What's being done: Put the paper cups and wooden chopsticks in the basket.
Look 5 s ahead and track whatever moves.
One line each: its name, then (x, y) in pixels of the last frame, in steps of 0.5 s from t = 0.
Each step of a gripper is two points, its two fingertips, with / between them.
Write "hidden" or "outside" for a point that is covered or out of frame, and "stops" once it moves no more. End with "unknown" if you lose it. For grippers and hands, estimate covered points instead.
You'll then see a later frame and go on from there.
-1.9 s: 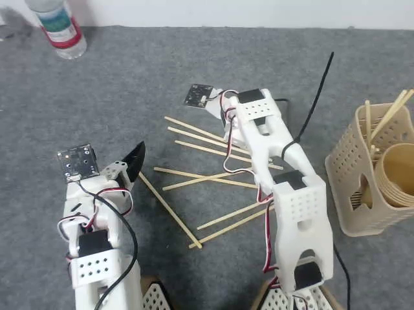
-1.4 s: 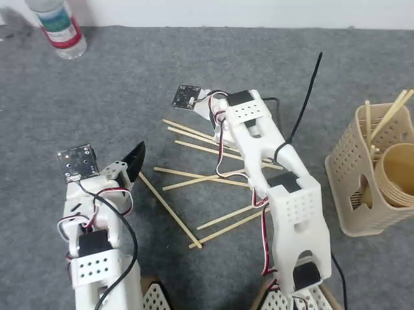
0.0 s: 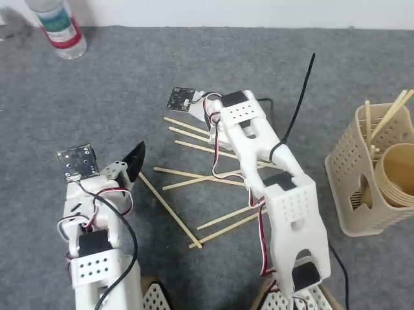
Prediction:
wooden chopstick: (217, 137) (217, 115) (218, 92) (282, 70) (381, 74) (399, 80) (408, 104) (406, 107) (406, 107) hidden hidden
right gripper: (217, 139)/(219, 136) (221, 119)/(224, 115) (225, 99)/(228, 95) (289, 68)/(296, 65) (373, 66)/(383, 66) (393, 72)/(400, 75) (413, 67)/(413, 71) (413, 73)/(413, 77) (413, 74)/(413, 79) (402, 77)/(407, 85) (332, 89)/(358, 84)

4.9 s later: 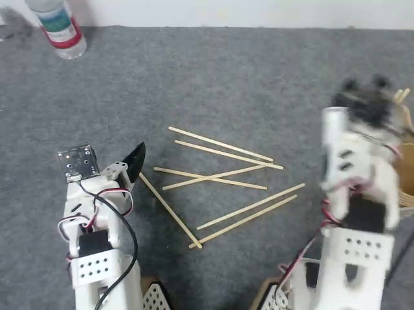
wooden chopstick: (221, 144) (221, 144) (221, 144) (221, 144) (221, 144) (220, 145) (219, 149) (217, 156) (212, 156) (214, 144) (271, 101)
wooden chopstick: (229, 154) (229, 154) (229, 154) (229, 154) (229, 154) (229, 153) (230, 154) (227, 160) (223, 160) (224, 150) (278, 112)
right gripper: (352, 80)/(381, 77) (252, 125)/(265, 110) (217, 151)/(227, 132) (210, 154)/(220, 134) (210, 153)/(220, 135) (212, 151)/(220, 139) (213, 152)/(217, 143) (212, 157)/(215, 152) (210, 158)/(212, 153) (212, 145)/(215, 141) (274, 115)/(283, 112)

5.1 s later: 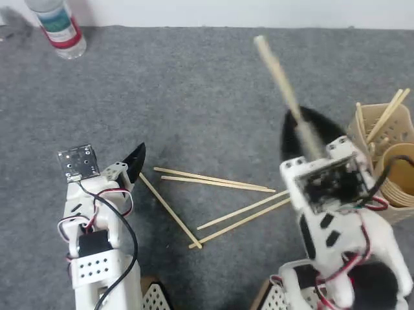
wooden chopstick: (285, 90) (406, 103) (409, 105) (406, 103) (400, 107) (391, 117) (382, 127) (378, 131) stops
wooden chopstick: (291, 103) (403, 114) (406, 115) (402, 113) (397, 119) (388, 133) (379, 147) (375, 153) stops
left gripper: (92, 149)/(144, 142) (92, 149)/(144, 142) (94, 148)/(145, 141) (96, 147)/(148, 141) (96, 147)/(148, 141) (96, 147)/(148, 141) (96, 147)/(148, 141) (93, 148)/(144, 140) (86, 150)/(137, 139) (80, 153)/(130, 138) (81, 152)/(131, 138)
right gripper: (289, 108)/(299, 106) (411, 66)/(413, 70) (413, 66)/(413, 70) (413, 69)/(413, 74) (396, 76)/(402, 79) (356, 87)/(373, 86) (317, 97)/(344, 92) (260, 138)/(282, 126) (219, 178)/(229, 159) (214, 184)/(223, 166) (206, 188)/(214, 172)

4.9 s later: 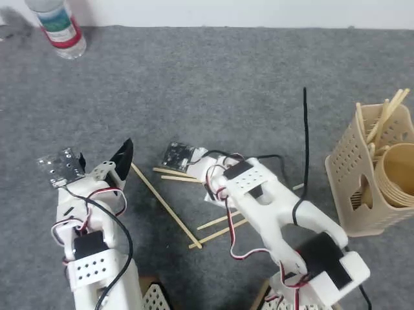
wooden chopstick: (210, 179) (212, 179) (212, 179) (212, 181) (215, 179) (224, 167) (252, 117) (303, 88) (389, 90) (406, 90) (387, 92)
wooden chopstick: (218, 184) (218, 184) (218, 184) (219, 183) (222, 182) (230, 171) (258, 125) (306, 98) (387, 100) (403, 100) hidden
right gripper: (206, 188)/(213, 172) (210, 187)/(217, 171) (207, 185)/(213, 172) (209, 183)/(212, 178) (214, 182)/(217, 176) (224, 172)/(228, 167) (256, 132)/(263, 128) (309, 98)/(317, 97) (394, 74)/(398, 77) (411, 69)/(413, 74) (412, 70)/(413, 80)

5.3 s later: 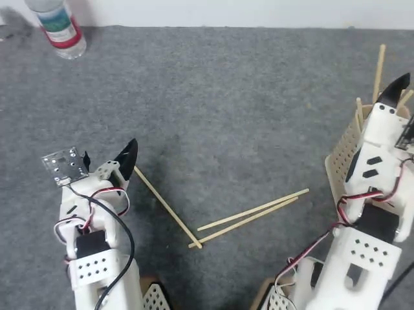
wooden chopstick: (166, 205) (166, 205) (166, 205) (166, 205) (166, 205) (166, 205) (166, 205) (168, 200) (208, 136) (301, 88) (372, 108)
left gripper: (85, 150)/(135, 138) (85, 150)/(135, 138) (85, 150)/(135, 138) (58, 163)/(104, 139) (40, 178)/(84, 147) stops
right gripper: (409, 72)/(413, 85) (353, 79)/(380, 79) (257, 129)/(275, 118) (182, 202)/(194, 183) (169, 218)/(178, 198) (166, 220)/(172, 201) (160, 209)/(165, 201) (164, 202)/(167, 196) (215, 143)/(219, 138) (306, 111)/(316, 107) (363, 134)/(375, 134)

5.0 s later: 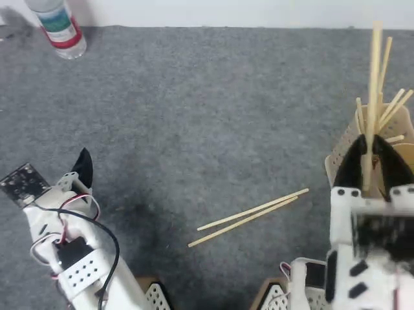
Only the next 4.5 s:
wooden chopstick: (372, 108) (395, 115) (410, 121) (411, 125) (411, 125) hidden (379, 142) stops
left gripper: (40, 178)/(85, 147) (43, 176)/(88, 146) (45, 175)/(90, 146) (45, 175)/(90, 146) (45, 175)/(90, 146) (45, 175)/(90, 146) (45, 175)/(90, 146) (47, 174)/(92, 145) stops
right gripper: (363, 134)/(375, 134) (395, 104)/(399, 108) (413, 89)/(413, 94) (413, 93)/(413, 98) (413, 93)/(413, 102) (390, 91)/(413, 96) (257, 169)/(276, 155) (255, 199)/(261, 182) (253, 222)/(250, 205) (252, 219)/(249, 210)

